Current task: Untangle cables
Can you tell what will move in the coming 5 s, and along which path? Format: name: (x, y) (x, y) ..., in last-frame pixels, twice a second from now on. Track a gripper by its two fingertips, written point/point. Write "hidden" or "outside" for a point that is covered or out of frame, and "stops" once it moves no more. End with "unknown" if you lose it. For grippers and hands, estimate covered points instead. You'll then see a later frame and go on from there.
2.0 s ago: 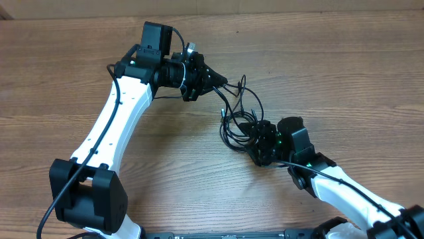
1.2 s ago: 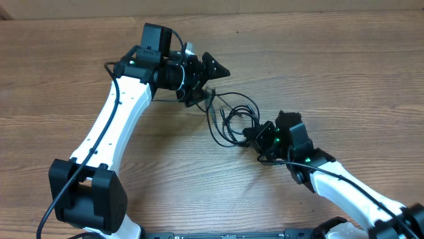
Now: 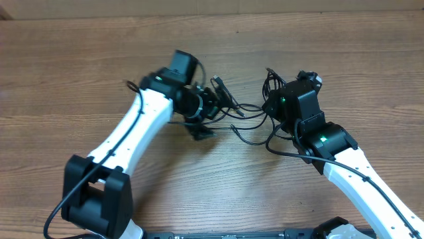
thick black cable with silver plug: (258, 105) (260, 110) (260, 113) (260, 116) (242, 113) (225, 113) (217, 116) (213, 114) (194, 120) (195, 123) (198, 122)
black cable with black plugs: (254, 110) (257, 116) (258, 118) (257, 117) (242, 106) (228, 104) (226, 104) (218, 99) (190, 107) (207, 117) (211, 118)
thin black USB cable: (260, 112) (263, 116) (264, 118) (263, 119) (247, 118) (230, 116) (230, 112) (226, 108) (201, 121) (216, 136) (217, 135)
robot's left gripper: (217, 133)/(238, 108) (251, 145)/(266, 114) (254, 143)/(261, 111) (253, 125)/(254, 117) (236, 107)/(236, 107) (229, 87)/(229, 87) (226, 86)/(226, 86) (209, 83)/(209, 83) (179, 85)/(180, 84) (195, 95)/(216, 71) (182, 106)/(211, 91)
robot's right gripper: (274, 95)/(274, 95) (274, 100)/(274, 100) (272, 103)/(272, 103) (268, 111)/(268, 112) (276, 105)/(290, 121) (258, 119)/(284, 133) (237, 126)/(263, 129) (292, 118)/(318, 137) (317, 122)/(340, 146) (297, 124)/(320, 147) (293, 127)/(316, 149)

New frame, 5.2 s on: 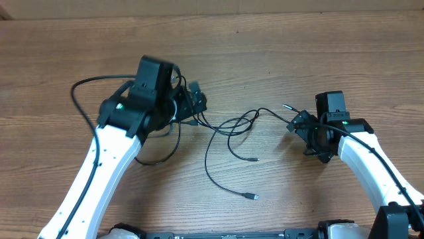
thick black cable with silver plug: (198, 123) (198, 123) (198, 123) (199, 123) (207, 113) (217, 96) (228, 80) (237, 87) (242, 99) (226, 100) (203, 96)
robot's left gripper: (173, 114)/(203, 99) (135, 134)/(170, 118) (160, 123)/(184, 106) (201, 118)/(216, 108) (223, 97)/(223, 97) (242, 50)/(242, 50) (245, 49)/(245, 49) (250, 65)/(250, 65) (246, 82)/(246, 82) (222, 76)/(222, 76) (173, 46)/(173, 46)
robot's right gripper: (293, 127)/(316, 149) (293, 127)/(316, 149) (295, 127)/(318, 149) (295, 127)/(318, 149) (295, 127)/(318, 149) (290, 124)/(313, 145) (252, 132)/(265, 139) (252, 105)/(256, 115) (240, 95)/(249, 114) (258, 97)/(273, 120) (296, 108)/(314, 134)

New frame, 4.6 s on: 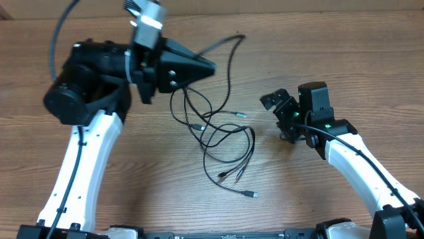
thick black cable with silver plug: (222, 100) (198, 95) (175, 91) (151, 86) (152, 87) (153, 86) (154, 80) (156, 73) (120, 72) (103, 71) (125, 73)
black cable with black plugs: (209, 125) (206, 123) (204, 122) (202, 120) (202, 120) (204, 119) (211, 116) (218, 112) (228, 112) (233, 112) (236, 111)
robot's left gripper: (212, 68)/(212, 68) (168, 45)/(168, 46) (141, 39)/(141, 40) (121, 34)/(121, 34) (121, 34)/(121, 34) (129, 35)/(129, 35) (138, 35)/(138, 36) (125, 34)/(125, 34) (99, 33)/(99, 33) (81, 32)/(81, 32) (124, 36)/(124, 36)
robot's right gripper: (264, 100)/(280, 123) (305, 110)/(321, 136) (335, 127)/(348, 156) (335, 131)/(349, 161) (267, 143)/(279, 154) (221, 151)/(238, 150) (208, 119)/(222, 125) (279, 109)/(279, 109) (313, 107)/(319, 112) (294, 106)/(320, 124) (288, 104)/(313, 123)

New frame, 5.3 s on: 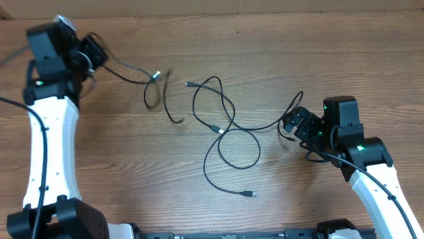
thick black cable with silver plug: (132, 78) hidden hidden (78, 71) (79, 71) (86, 69) (89, 72) stops
black cable with black plugs: (241, 110) (241, 110) (241, 110) (241, 110) (241, 110) (241, 110) (241, 110) (241, 110) (241, 110) (244, 111) (252, 108)
robot's left gripper: (94, 46)/(94, 46) outside (55, 17)/(55, 17) (58, 53)/(64, 49) (67, 98)/(86, 73) (101, 79)/(118, 54) (114, 47)/(144, 30) (179, 66)/(213, 55) (205, 84)/(235, 75) (213, 100)/(236, 92) (233, 95)/(233, 95)

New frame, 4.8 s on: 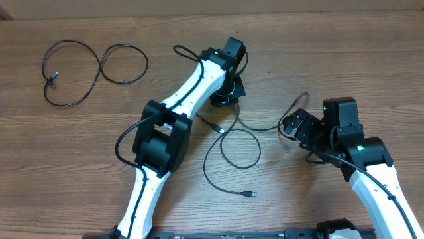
black cable with black plugs: (248, 112) (251, 96) (246, 72) (196, 63) (66, 70) (27, 136) (11, 138) (17, 141) (26, 148) (29, 150) (32, 153)
thin black USB cable: (229, 143) (233, 141) (240, 139) stops
robot's left gripper: (232, 102)/(232, 102) (244, 44)/(245, 44) (249, 34)/(249, 34) outside (24, 37)/(25, 36) outside outside outside (0, 135)/(16, 104) (37, 108)/(48, 76) (29, 127)/(52, 101)

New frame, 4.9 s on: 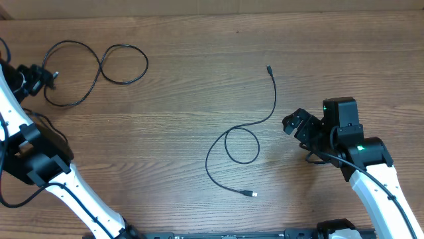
robot's left gripper: (31, 119)/(52, 91) (41, 156)/(63, 132) (27, 147)/(48, 117) (56, 117)/(75, 82) (133, 88)/(165, 71) (171, 92)/(205, 85) (173, 91)/(206, 83) (174, 89)/(207, 80) (175, 90)/(208, 80) (183, 89)/(216, 81) (185, 87)/(219, 79)

